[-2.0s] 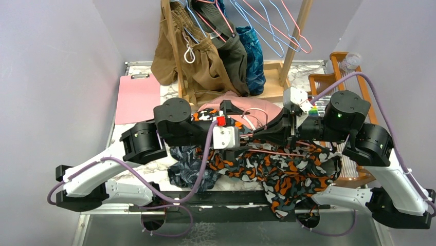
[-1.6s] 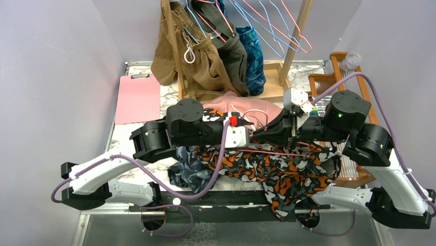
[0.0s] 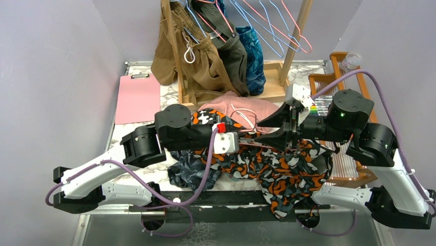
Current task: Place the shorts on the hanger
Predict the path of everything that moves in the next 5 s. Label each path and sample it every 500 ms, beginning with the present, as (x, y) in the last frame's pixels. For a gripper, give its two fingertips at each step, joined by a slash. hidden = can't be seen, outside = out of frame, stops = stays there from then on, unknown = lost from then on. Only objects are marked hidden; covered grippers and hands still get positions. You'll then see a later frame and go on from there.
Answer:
orange camouflage shorts: (274, 162) (274, 162) (276, 160) (285, 147) (293, 134) (308, 130) (294, 136) (289, 138) (286, 131) (282, 123) (279, 114)
pink wire hanger: (256, 137) (257, 137) (265, 132) (295, 112) (328, 95) (333, 81) (298, 87) (293, 85) (289, 74) (283, 63) (276, 56)
robot's left gripper: (246, 131)/(246, 131) (249, 132)/(249, 132) (249, 119)/(251, 139) (204, 99)/(220, 130) (210, 105)/(225, 132) (223, 91)/(241, 113) (216, 95)/(235, 115) (214, 105)/(232, 124) (208, 116)/(225, 133) stops
robot's right gripper: (255, 138)/(257, 125) (250, 135)/(251, 125) (252, 129)/(252, 129) (295, 100)/(295, 100) (339, 80)/(339, 80) (330, 63)/(330, 63) (294, 75)/(294, 75) (295, 79)/(295, 79) (289, 67)/(289, 67) (285, 50)/(285, 50) (267, 48)/(267, 48)

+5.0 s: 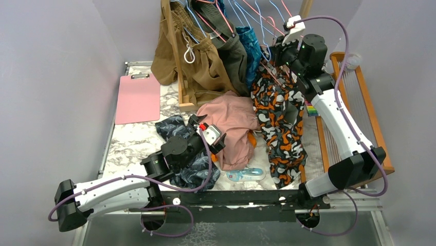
orange camouflage shorts: (279, 114) (279, 109) (276, 104) (274, 101) (270, 99) (270, 92) (269, 77) (265, 65) stops
pink wire hanger: (276, 57) (271, 47) (266, 38) (263, 30) (255, 22) (256, 19) (258, 14) (254, 9) (251, 9) stops
clear tube with pink cap: hidden hidden hidden hidden (283, 147) (283, 146) (283, 147) (282, 147) (280, 154) (278, 161) (278, 160)
robot's right gripper: (268, 48)/(268, 48) (268, 39)/(268, 39) (264, 28)/(264, 28) (257, 24)/(257, 24) (241, 22)/(241, 22) (250, 16)/(250, 16) (266, 3)/(266, 3) outside outside outside outside

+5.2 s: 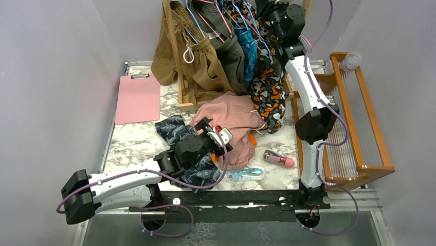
robot's right gripper: outside (263, 13)/(271, 13) (272, 30)/(282, 30) (281, 33)/(293, 33) (279, 43)/(288, 43) (275, 45)/(286, 45) (281, 47)/(294, 47) (287, 43)/(300, 44) (283, 49)/(295, 50) (277, 52)/(278, 52) (283, 47)/(283, 47)

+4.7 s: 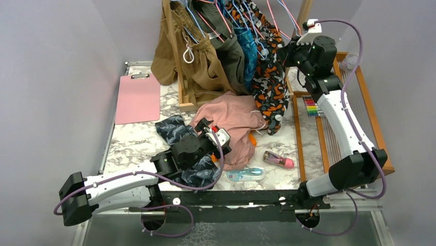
orange camouflage shorts: (266, 65) (268, 64) (272, 63) (276, 63) stops
pink wire hanger: (253, 13) (257, 11) (266, 12) (271, 14) (269, 14) (266, 13) stops
robot's left gripper: (214, 122)/(229, 140) (215, 122)/(229, 140) (215, 122)/(229, 140) (215, 122)/(229, 140) (215, 122)/(229, 140) (215, 122)/(229, 140) (215, 122)/(229, 140) (215, 123)/(229, 140) (213, 122)/(228, 139) (205, 118)/(223, 133) (200, 125)/(219, 137)
robot's right gripper: (279, 50)/(279, 50) (287, 41)/(287, 41) (297, 45)/(297, 45) (301, 51)/(301, 51) (296, 48)/(297, 48) (290, 48)/(290, 48) (292, 38)/(292, 38) (283, 45)/(286, 45) (287, 51)/(308, 52) (265, 102)/(280, 100) (254, 121)/(270, 119)

